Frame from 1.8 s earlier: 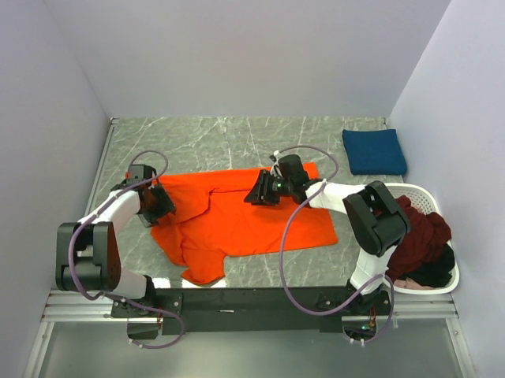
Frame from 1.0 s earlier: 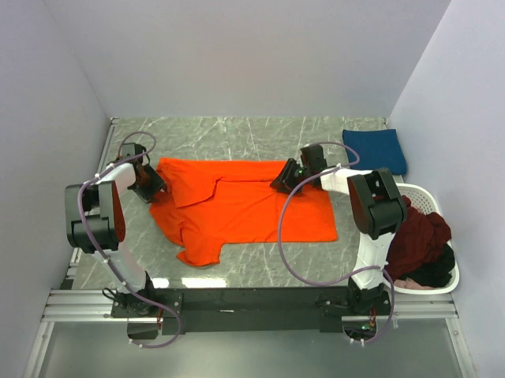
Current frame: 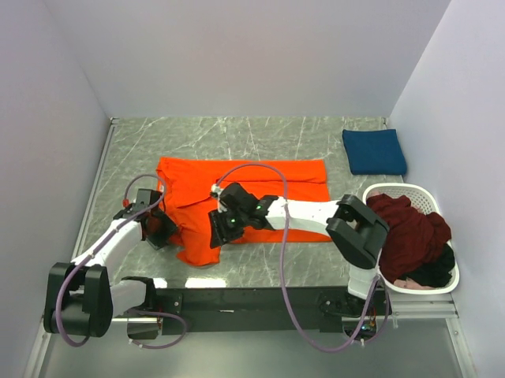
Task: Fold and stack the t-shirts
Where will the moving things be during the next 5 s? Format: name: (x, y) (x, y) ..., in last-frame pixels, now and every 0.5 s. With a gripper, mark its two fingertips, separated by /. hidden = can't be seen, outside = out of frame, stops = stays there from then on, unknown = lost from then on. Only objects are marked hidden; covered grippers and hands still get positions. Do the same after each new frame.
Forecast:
robot's left gripper: (167, 243)/(177, 233) (168, 238)/(172, 234) (154, 222)/(166, 214) (162, 236)/(178, 225) (167, 247)/(176, 239) (169, 238)/(169, 238) (160, 233)/(160, 233) (159, 234)/(159, 234) (158, 233)/(158, 233) (158, 227)/(158, 227) (157, 212)/(157, 212)
robot's right gripper: (211, 246)/(219, 244) (212, 252)/(217, 250) (231, 241)/(238, 238) (259, 237)/(266, 235) (303, 232)/(312, 233) (314, 233)/(323, 235) (328, 230)/(340, 235) (327, 237)/(338, 243) (333, 240)/(333, 240) (333, 229)/(333, 229) (333, 208)/(333, 208)

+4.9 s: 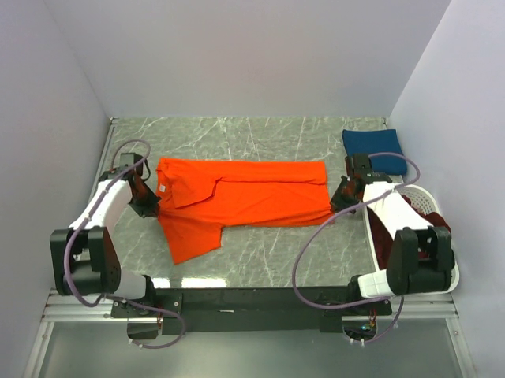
orange t-shirt: (238, 199) (238, 194) (238, 192) (238, 191) stops
robot's left gripper: (157, 214)/(157, 214) (159, 200)/(159, 200) (160, 194)/(160, 194) (161, 191)/(162, 190) (148, 193)/(161, 182) (172, 236)/(185, 228) (182, 235)/(184, 235) (180, 224)/(180, 224) (191, 175)/(191, 175) (197, 153)/(197, 153) (211, 155)/(211, 155)
robot's right gripper: (333, 210)/(333, 210) (331, 198)/(331, 198) (329, 195)/(329, 195) (327, 195)/(327, 195) (323, 181)/(333, 186) (304, 202)/(314, 206) (302, 215)/(313, 218) stops

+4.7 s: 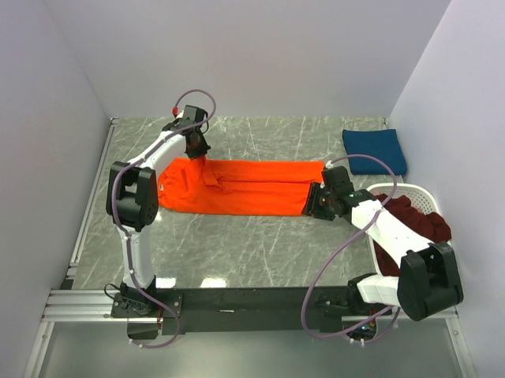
orange t-shirt: (239, 187) (239, 187) (239, 187) (239, 187) (239, 187) (239, 187) (238, 191) (235, 198) stops
robot's left gripper: (203, 155)/(203, 155) (212, 156)/(214, 155) (161, 175)/(181, 160) (138, 216)/(154, 196) (145, 213)/(159, 194) (152, 213)/(161, 200) (151, 210)/(152, 208) (141, 223)/(144, 218) (120, 220)/(132, 202) (128, 220)/(137, 205) (133, 221)/(139, 209)
robot's right gripper: (302, 213)/(313, 215) (304, 213)/(315, 216) (318, 207)/(330, 214) (321, 206)/(331, 216) (320, 205)/(329, 215) (321, 208)/(329, 217) (329, 214)/(329, 214) (329, 226)/(329, 226) (317, 218)/(326, 222) (298, 219)/(306, 220) (308, 220)/(315, 223)

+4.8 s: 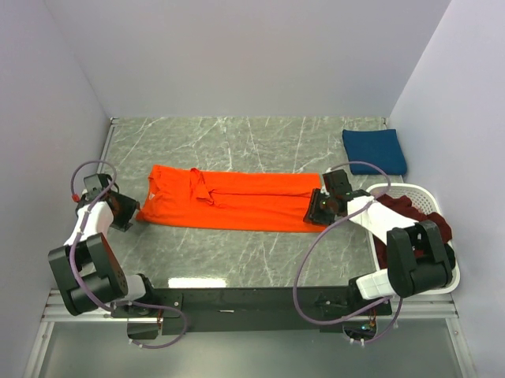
robot's left gripper: (131, 223)/(138, 209) (136, 221)/(140, 211) (135, 224)/(139, 215) (135, 224)/(137, 213) (137, 219)/(137, 218) (126, 215)/(127, 215) (127, 228)/(129, 223) (115, 224)/(121, 210) (162, 207)/(173, 194) (193, 205)/(203, 194) (217, 183)/(227, 176)
robot's right gripper: (304, 220)/(311, 222) (310, 222)/(316, 225) (310, 222)/(316, 225) (310, 222)/(316, 225) (310, 222)/(316, 225) (310, 222)/(316, 225) (309, 221)/(315, 225) (310, 219)/(318, 222) (293, 222)/(300, 223) stops

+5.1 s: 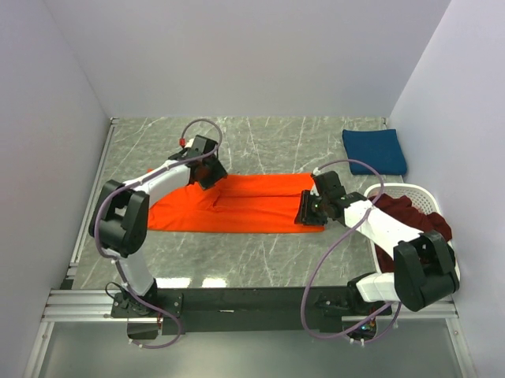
orange t-shirt: (227, 202) (227, 202) (227, 202) (227, 202) (228, 202) (230, 202) (230, 202) (230, 202) (231, 204) (231, 215) (234, 214)
robot's left gripper: (215, 184)/(225, 177) (170, 205)/(180, 196) (151, 217)/(160, 208) (150, 221)/(159, 211) (149, 220)/(158, 211) (149, 221)/(157, 212) (140, 212)/(151, 201) (164, 207)/(175, 198) (166, 203)/(183, 193) (173, 180)/(194, 173) (191, 159)/(213, 155)
robot's right gripper: (295, 222)/(302, 223) (294, 221)/(299, 221) (308, 210)/(318, 212) (312, 204)/(322, 206) (316, 205)/(320, 207) (320, 204)/(325, 206) (316, 196)/(324, 198) (289, 218)/(297, 218) (282, 233)/(289, 232) (251, 272)/(257, 268) (244, 261)/(252, 254)

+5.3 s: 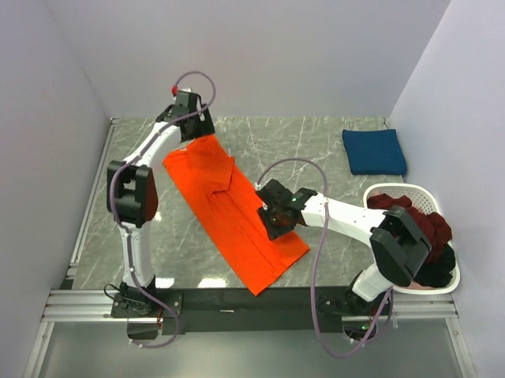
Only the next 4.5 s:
orange t-shirt: (234, 214) (231, 218) (229, 222) (230, 214) (231, 206) (232, 202) stops
robot's left gripper: (188, 139)/(211, 132) (177, 154)/(201, 146) (190, 170)/(213, 164) (209, 167)/(231, 164) (218, 151)/(240, 149) (202, 129)/(227, 122) (172, 197)/(198, 189) (173, 233)/(198, 223) (179, 243)/(204, 233) (177, 247)/(202, 236)
robot's right gripper: (269, 239)/(276, 235) (270, 253)/(275, 250) (243, 281)/(247, 277) (246, 277)/(252, 273) (270, 240)/(282, 237) (265, 244)/(275, 243) (248, 245)/(252, 244) (239, 256)/(241, 255) (238, 257)/(243, 255) (239, 267)/(244, 263)

